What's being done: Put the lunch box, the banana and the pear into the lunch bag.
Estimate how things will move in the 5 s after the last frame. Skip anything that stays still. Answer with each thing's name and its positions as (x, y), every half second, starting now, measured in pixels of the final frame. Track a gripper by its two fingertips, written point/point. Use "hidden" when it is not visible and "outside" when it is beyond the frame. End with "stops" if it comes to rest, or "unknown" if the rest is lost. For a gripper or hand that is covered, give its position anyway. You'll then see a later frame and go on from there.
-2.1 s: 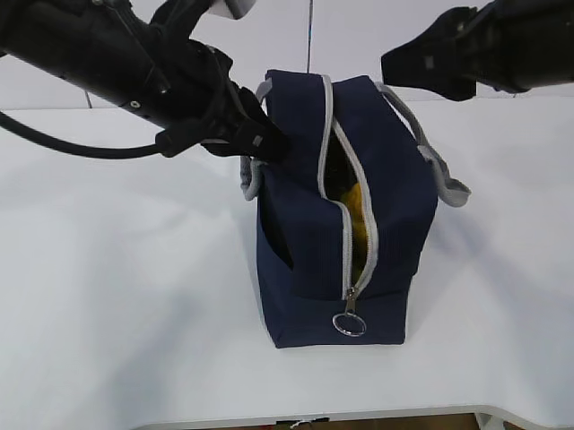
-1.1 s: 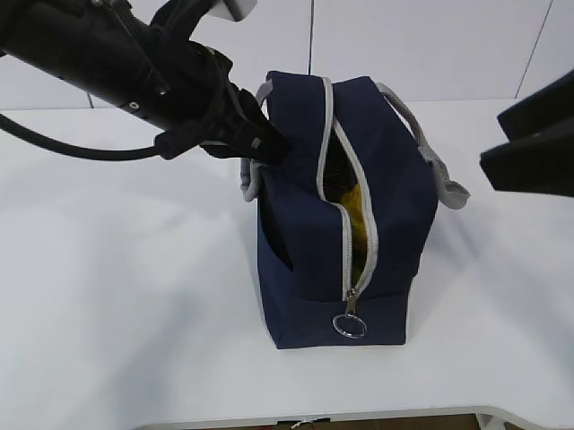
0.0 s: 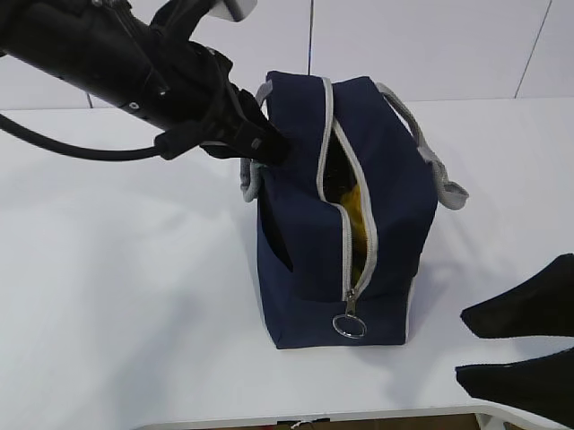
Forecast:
robot's right gripper: (465, 388)/(467, 328) (428, 388)/(423, 328) (387, 361)/(388, 311) (381, 372)/(383, 327) (371, 368)/(377, 329) (352, 362)/(359, 325) (336, 354)/(344, 318) (334, 359)/(342, 323) (329, 342)/(336, 307) (330, 343)/(336, 316) (330, 340)/(335, 319)

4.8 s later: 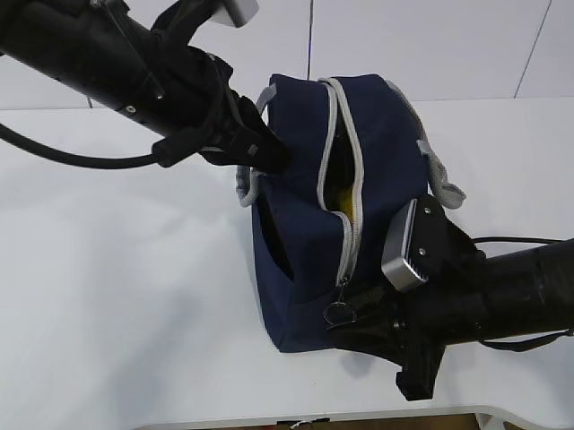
robot's left gripper: (286, 161)/(286, 162) (286, 162)/(286, 162) (286, 162)/(287, 163) (286, 163)/(287, 163) (286, 163)/(287, 163) (286, 163)/(287, 163) (286, 163)/(287, 163) (285, 162)/(287, 164) (274, 125)/(301, 141) (262, 130)/(285, 147) (155, 134)/(172, 163)
robot's right gripper: (329, 343)/(335, 317) (333, 334)/(335, 324) (340, 330)/(341, 328) (343, 336)/(343, 334) (352, 335)/(353, 333) (365, 328)/(366, 326) (367, 315)/(367, 313) (365, 299)/(366, 297) stops

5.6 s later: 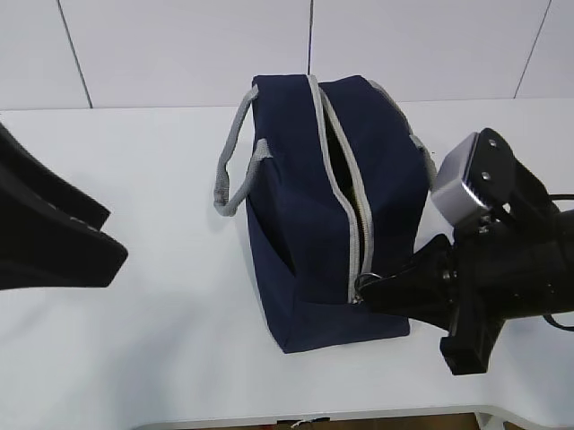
robot's left gripper: (101, 225)/(116, 259) (166, 234)/(187, 258) (227, 253)/(250, 269) (256, 251)/(278, 264) (264, 236)/(285, 254) (284, 264)/(302, 287) (293, 273)/(298, 280) (295, 276)/(295, 276) stops
robot's right gripper: (363, 302)/(364, 300) (361, 306)/(362, 304) (360, 311)/(360, 309) (359, 312)/(360, 310) (357, 316)/(358, 315) (353, 326)/(353, 324) (353, 325)/(353, 323) (354, 314)/(355, 313) (353, 262)/(354, 261) (346, 218)/(347, 217) (346, 153)/(347, 152)

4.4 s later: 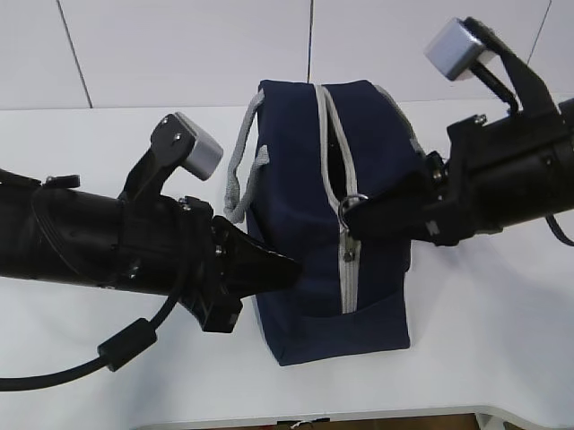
robot's right gripper: (347, 228)/(348, 227) (347, 169)/(348, 168) (332, 122)/(333, 121) (312, 85)/(314, 84) (323, 82)/(324, 82) (338, 58)/(340, 59) (337, 48)/(338, 48) (330, 37)/(331, 37) (331, 38)/(333, 38) (319, 49)/(320, 49) (315, 68)/(316, 68)

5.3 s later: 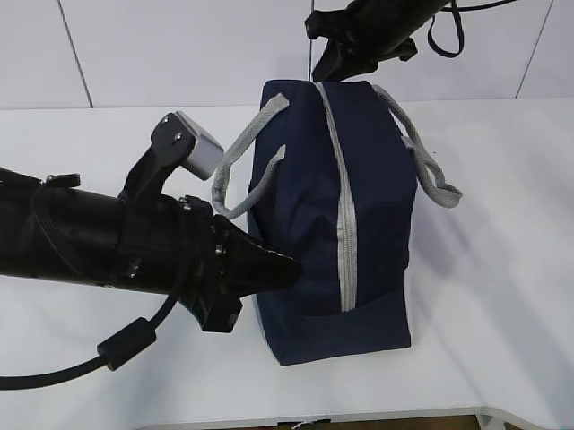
navy lunch bag with grey handles: (331, 219) (330, 221) (328, 221) (289, 211) (261, 185) (264, 180) (267, 176) stops
robot's left gripper: (295, 276)/(295, 276) (293, 275)/(293, 275) (281, 270)/(281, 270) (215, 231)/(215, 231) (165, 164)/(165, 164) (164, 138)/(164, 138) stops
robot's right gripper: (317, 81)/(318, 81) (317, 107)/(318, 107) (323, 129)/(324, 129) (336, 126)/(337, 125) (354, 132)/(355, 132) (380, 130)/(381, 130) (391, 122)/(392, 122) (399, 100)/(401, 100) (390, 126)/(391, 127) (386, 145)/(388, 146) (411, 146)/(413, 146)

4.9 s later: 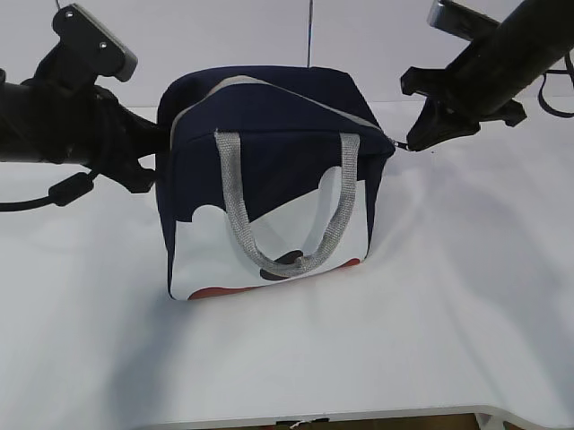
navy lunch bag with grey handles: (270, 178) (270, 178) (266, 179) (266, 179) (264, 177) (262, 177) (257, 179) stops
robot's left gripper: (163, 137)/(163, 137) (163, 137)/(163, 137) (163, 137)/(163, 137) (162, 137)/(162, 137) (162, 137)/(162, 137) (160, 137)/(161, 137) (143, 109)/(160, 126) (64, 89)/(94, 123) outside/(9, 28) outside outside
robot's right gripper: (411, 144)/(413, 144) (399, 168)/(400, 169) (388, 181)/(389, 181) (386, 185)/(391, 186) (377, 157)/(397, 156) (402, 121)/(424, 118) (433, 51)/(458, 47) (459, 12)/(486, 7) (481, 7)/(508, 4) (563, 31)/outside outside

